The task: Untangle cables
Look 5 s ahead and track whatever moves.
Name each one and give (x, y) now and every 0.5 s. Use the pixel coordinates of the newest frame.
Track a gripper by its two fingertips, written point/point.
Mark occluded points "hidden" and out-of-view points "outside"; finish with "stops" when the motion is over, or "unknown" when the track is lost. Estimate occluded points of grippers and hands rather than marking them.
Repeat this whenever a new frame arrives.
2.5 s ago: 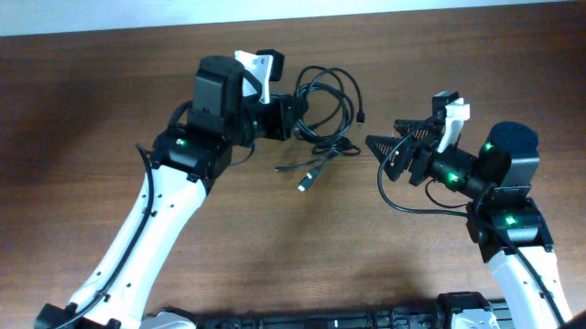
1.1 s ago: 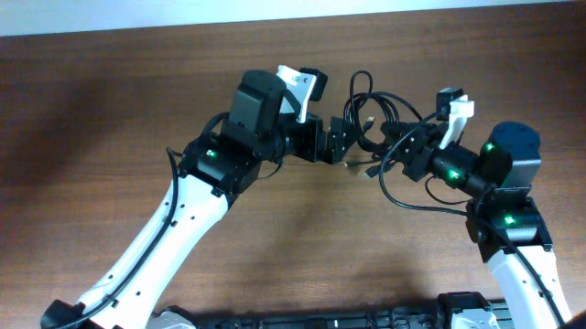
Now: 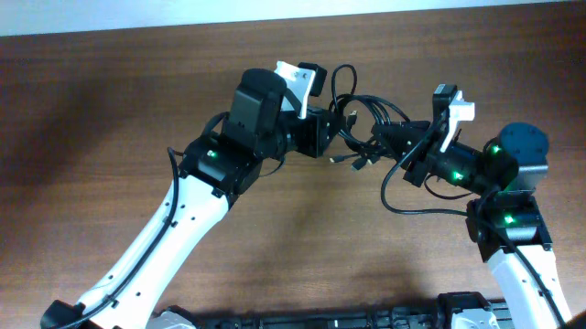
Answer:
tangled black cable bundle: (364, 121) (355, 112) (344, 102) (358, 90) (369, 94) (367, 96) (353, 104) (335, 105) (359, 117) (369, 126) (364, 121)
robot's left gripper: (335, 118)/(343, 120) (339, 117)/(339, 117) (316, 102)/(316, 102) (335, 98)/(335, 98) (349, 106)/(349, 106) (357, 110)/(357, 110) (354, 110)/(354, 110) (336, 106)/(336, 106) (355, 117)/(355, 117) (373, 121)/(373, 121) (365, 119)/(365, 119)
robot's right gripper: (375, 127)/(375, 127) (366, 141)/(382, 120) (363, 148)/(384, 131) (360, 146)/(380, 131) (367, 125)/(384, 113) (375, 114)/(395, 106) (368, 123)/(387, 110) (357, 155)/(371, 117) (359, 148)/(372, 117) (363, 138)/(368, 126) (361, 144)/(370, 122)

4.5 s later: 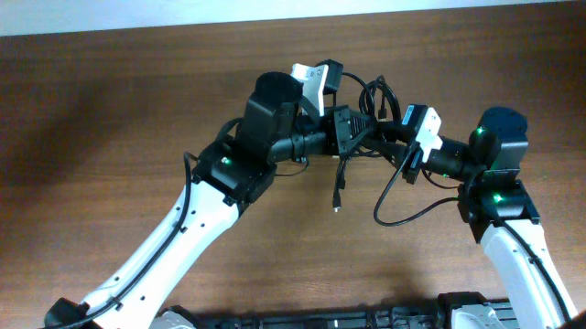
tangled black cable bundle: (369, 126) (363, 121) (364, 125) (368, 127) (369, 128) (388, 110) (380, 122) (377, 128) stops
robot's left gripper: (374, 121)/(374, 121) (365, 119)/(365, 119) (365, 121)/(365, 121) (367, 123)/(367, 123) (349, 123)/(385, 121) (320, 124)/(356, 115) (332, 119)/(365, 121) (343, 124)/(374, 129) (343, 122)/(374, 126) (353, 124)/(380, 129) (355, 121)/(381, 128)
robot's right gripper: (364, 137)/(368, 127) (361, 145)/(371, 121) (365, 135)/(367, 130) (366, 133)/(366, 132) (371, 126)/(371, 125) (389, 112)/(389, 112) (384, 125)/(384, 124) (383, 129)/(383, 129) (382, 135)/(382, 135) stops

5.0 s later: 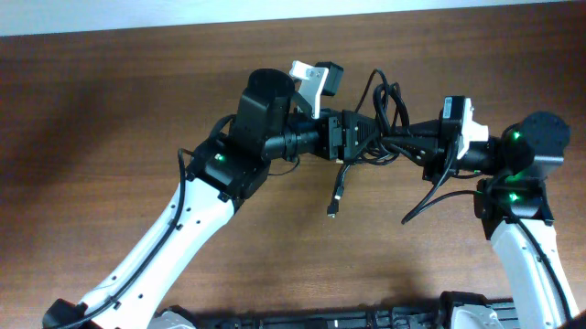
tangled black cable bundle: (377, 132) (379, 133) (380, 134) (370, 140) (375, 130) (376, 123) (376, 122) (377, 121) (378, 119) (380, 118) (383, 117)
robot's left gripper: (355, 121)/(381, 128) (361, 117)/(387, 124) (374, 132)/(379, 134) (375, 133)/(375, 133) (377, 128)/(377, 128) (373, 121)/(373, 121) (376, 117)/(376, 117) (372, 115)/(372, 115) (372, 116)/(372, 116) (367, 110)/(367, 110) (375, 114)/(375, 114)
robot's right gripper: (383, 136)/(383, 135) (383, 136)/(383, 136) (383, 135)/(383, 135) (381, 147)/(386, 119) (383, 133)/(389, 113) (385, 128)/(387, 119) (371, 137)/(372, 125) (372, 135)/(373, 121) (372, 132)/(374, 118) (380, 121)/(384, 110) (376, 129)/(378, 116)

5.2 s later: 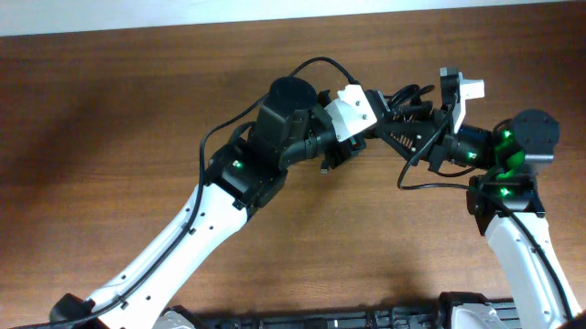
tangled black cable bundle: (384, 116) (382, 117) (385, 114) (384, 112) (377, 115) (357, 101) (338, 88) (352, 101) (346, 111) (352, 121) (349, 107)
robot's left gripper: (380, 116)/(380, 116) (379, 116)/(379, 116) (383, 115)/(383, 115) (375, 109)/(375, 109) (372, 107)/(372, 107) (334, 73)/(334, 73) (331, 74)/(331, 74) (329, 79)/(329, 79) (330, 92)/(330, 92) (339, 98)/(339, 98) (318, 68)/(318, 68)
robot's right gripper: (376, 128)/(378, 115) (373, 123)/(377, 110) (377, 110)/(378, 108) (375, 108)/(375, 107) (375, 107)/(375, 107) (370, 119)/(370, 119) (374, 119)/(374, 119) (396, 114)/(396, 114) (388, 123)/(393, 107) (388, 124)/(388, 123) (387, 127)/(387, 127)

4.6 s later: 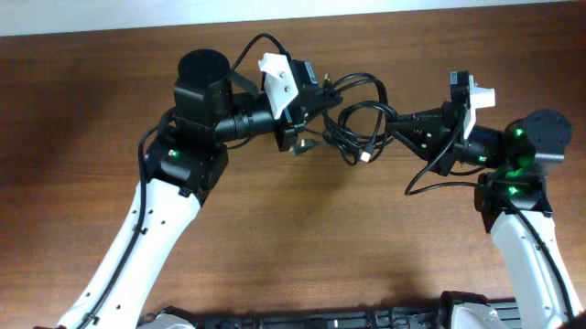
tangled black cable bundle: (353, 123) (348, 102) (289, 76) (334, 87) (352, 103) (374, 113) (373, 106) (370, 113) (365, 138) (358, 148) (351, 133)
robot's left gripper: (339, 98)/(339, 98) (308, 60)/(308, 60) (277, 53)/(277, 53) (316, 61)/(316, 61) (334, 77)/(334, 77) (362, 81)/(362, 81) (364, 79)/(364, 79) (351, 80)/(351, 80) (363, 110)/(363, 110) (350, 105)/(350, 105) (338, 80)/(338, 80)
robot's right gripper: (388, 124)/(388, 124) (387, 127)/(387, 127) (386, 131)/(387, 127) (385, 123)/(396, 113) (386, 120)/(398, 110) (387, 125)/(404, 128) (396, 132)/(419, 144) (388, 120)/(407, 118) (393, 114)/(415, 114) (404, 123)/(431, 135) (385, 133)/(402, 147)

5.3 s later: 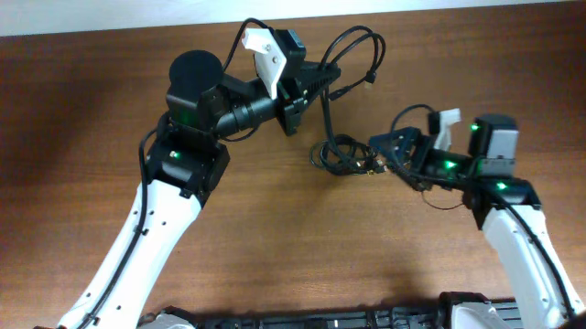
tangled black cable bundle: (347, 123) (350, 125) (350, 132) (346, 123) (341, 126) (341, 135) (342, 142) (345, 146) (345, 149) (338, 138) (336, 133)
robot's left gripper: (337, 71)/(337, 71) (344, 80)/(344, 80) (299, 77)/(339, 102) (293, 82)/(334, 107) (286, 89)/(322, 126) (316, 118)/(319, 122) (315, 110)/(329, 135) (327, 126)/(327, 126) (324, 122)/(324, 122) (301, 101)/(302, 101) (297, 96)/(298, 96)
robot's right gripper: (369, 142)/(383, 163) (350, 156)/(354, 162) (357, 132)/(357, 132) (365, 100)/(366, 99) (364, 118)/(364, 118) (365, 123)/(365, 123) (365, 124)/(365, 123) (368, 124)/(368, 124) (368, 141)/(368, 108) (366, 137)/(363, 111) (368, 116)/(366, 110)

